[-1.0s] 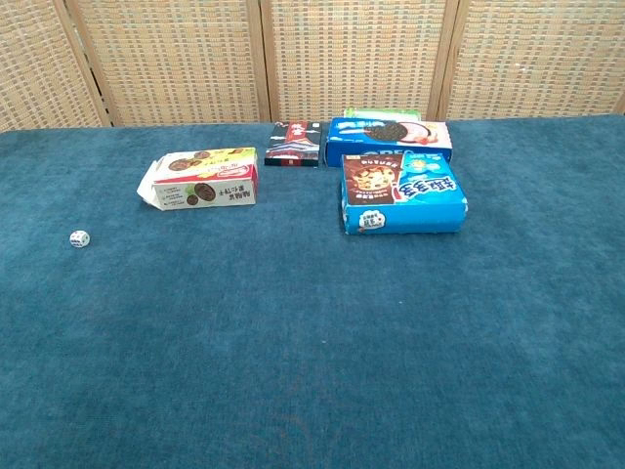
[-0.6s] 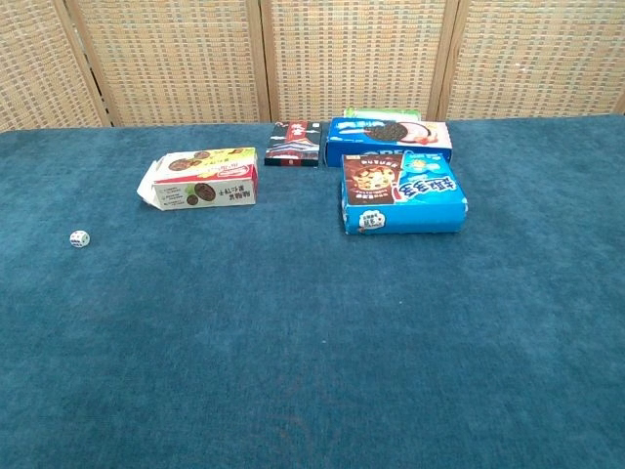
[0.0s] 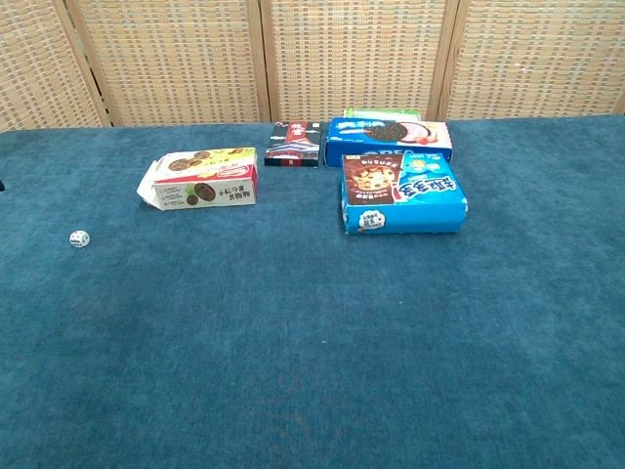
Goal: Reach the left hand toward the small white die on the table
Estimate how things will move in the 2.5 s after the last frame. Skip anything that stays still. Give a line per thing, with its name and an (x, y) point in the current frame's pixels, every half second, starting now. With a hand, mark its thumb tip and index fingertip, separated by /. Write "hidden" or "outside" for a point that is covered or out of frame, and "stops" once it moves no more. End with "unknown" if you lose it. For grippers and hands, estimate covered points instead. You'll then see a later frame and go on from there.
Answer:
small white die: (79, 238) (79, 238) (79, 238) (78, 239) (81, 189) (32, 56)
black and silver robot hand: outside (58, 234)/(77, 206) (72, 246)/(85, 229) (73, 246)/(79, 231) (77, 195)/(82, 180) (28, 65)/(32, 44)

